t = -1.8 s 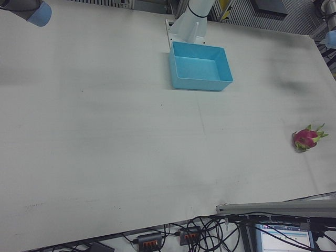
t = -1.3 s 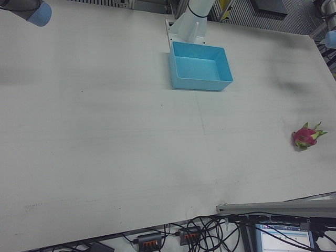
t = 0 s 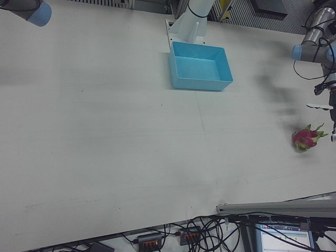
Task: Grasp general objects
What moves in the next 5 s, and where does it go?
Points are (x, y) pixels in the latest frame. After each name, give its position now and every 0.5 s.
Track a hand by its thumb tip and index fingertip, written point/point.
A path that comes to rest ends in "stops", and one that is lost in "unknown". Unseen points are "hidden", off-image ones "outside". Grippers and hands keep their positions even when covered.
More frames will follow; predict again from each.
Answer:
white five-fingered robot hand: (307, 105)/(332, 140) (305, 110)/(329, 141) (303, 115)/(326, 142) (302, 119)/(322, 146) (300, 119)/(318, 146) (298, 118)/(313, 145) (297, 120)/(311, 146) (297, 120)/(311, 148) (296, 121)/(310, 149) (296, 122)/(309, 149) (295, 123)/(308, 150)

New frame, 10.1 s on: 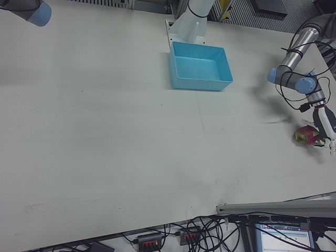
pink dragon fruit: (309, 135) (306, 136) (305, 136) (309, 134) (316, 131) (319, 126) (320, 119) (320, 112) (295, 86) (271, 72) (249, 62)
white five-fingered robot hand: (301, 121)/(314, 146) (292, 124)/(308, 146) (290, 124)/(306, 145) (294, 123)/(311, 143) (301, 121)/(317, 141) (305, 115)/(319, 136) (307, 106)/(318, 129) (308, 97)/(316, 122) (291, 68)/(282, 89) (271, 55)/(256, 73) (252, 48)/(234, 63)

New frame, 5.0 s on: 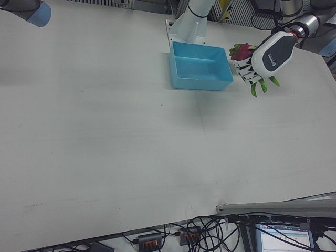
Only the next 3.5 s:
pink dragon fruit: (248, 61) (238, 52) (228, 42) (221, 37) (220, 37) (219, 37) (215, 43) (203, 59)
white five-fingered robot hand: (250, 48)/(233, 62) (241, 37)/(223, 53) (232, 26)/(214, 44) (226, 20)/(208, 39) (226, 20)/(207, 39) (225, 20)/(207, 39) (224, 17)/(206, 40) (222, 11)/(205, 42)

